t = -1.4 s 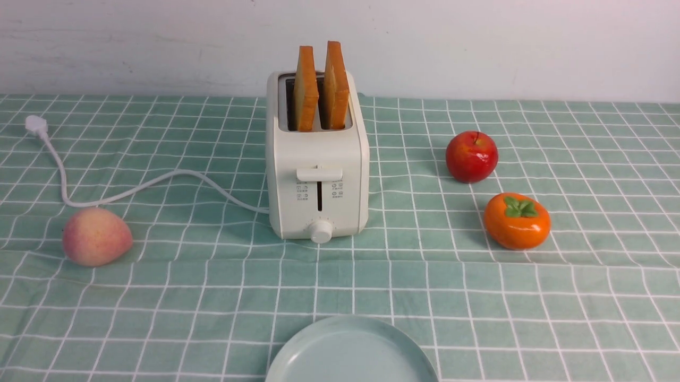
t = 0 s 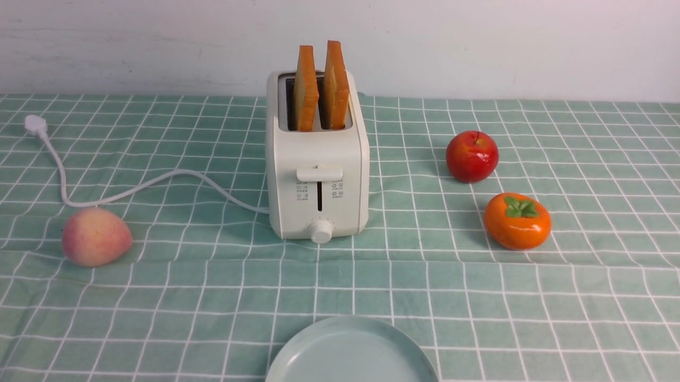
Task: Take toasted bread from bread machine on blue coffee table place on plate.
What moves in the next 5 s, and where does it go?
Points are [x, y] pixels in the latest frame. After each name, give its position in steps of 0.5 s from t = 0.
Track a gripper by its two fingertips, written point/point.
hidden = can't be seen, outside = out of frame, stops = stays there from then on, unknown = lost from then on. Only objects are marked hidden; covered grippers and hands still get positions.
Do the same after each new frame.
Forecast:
toasted bread slice: [336, 89] [336, 89] [336, 89] [336, 89] [336, 89] [336, 89] [361, 55] [392, 46] [356, 239] [343, 349] [361, 353]
robot's left gripper: outside outside [41, 201]/[66, 192] [89, 217]/[111, 207] [94, 230]/[117, 221] [95, 231]/[117, 222] [95, 231]/[117, 222] [95, 232]/[117, 223] [101, 231]/[123, 221] [118, 246]/[139, 235] [106, 204]/[133, 204]
robot's right gripper: outside outside [616, 217]/[641, 225] [387, 92]/[415, 98] [341, 73]/[369, 82] [331, 89]/[355, 97] [348, 84]/[354, 86] outside [365, 251]/[371, 252] [355, 334]/[366, 339] [403, 291]/[444, 297]

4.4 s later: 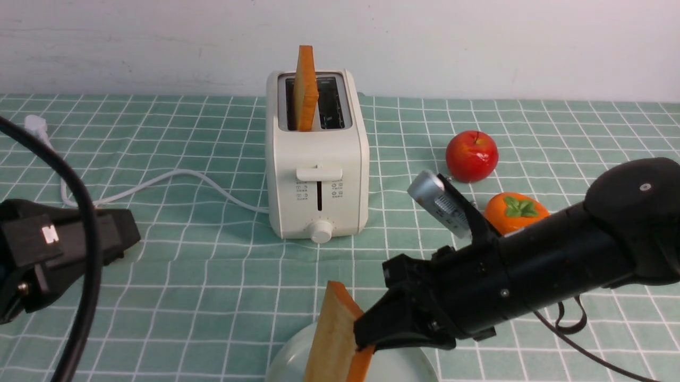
toasted bread slice: [340, 348] [357, 353] [375, 357] [389, 361] stops
toasted bread slice: [306, 91] [306, 91] [306, 91] [306, 91] [301, 55] [296, 16] hidden [387, 311] [379, 316] [373, 303] [373, 303]
robot's left gripper: [112, 239]/[133, 228] [117, 235]/[142, 233] [146, 60]/[188, 52] [265, 32]/[314, 29] [299, 102]/[338, 93] [299, 25]/[309, 22] outside [368, 289]/[375, 284] [347, 317]/[379, 300] [220, 268]/[262, 248] outside
robot's right gripper: [356, 334]/[364, 338] [378, 320]/[418, 326] [523, 211]/[561, 208] [613, 247]/[650, 222] [616, 270]/[655, 244] [620, 276]/[659, 249] [632, 265]/[665, 244] [638, 215]/[668, 201] [639, 224]/[668, 209] [640, 233]/[670, 217] [656, 286]/[660, 285]

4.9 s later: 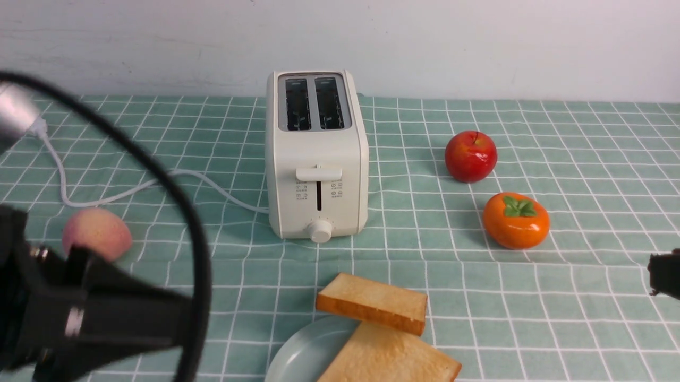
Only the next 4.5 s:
robot's left gripper: [158, 309]/[194, 313] outside outside outside outside outside outside outside stops
robot's right gripper: [651, 270]/[673, 266] outside outside outside outside outside outside outside outside outside

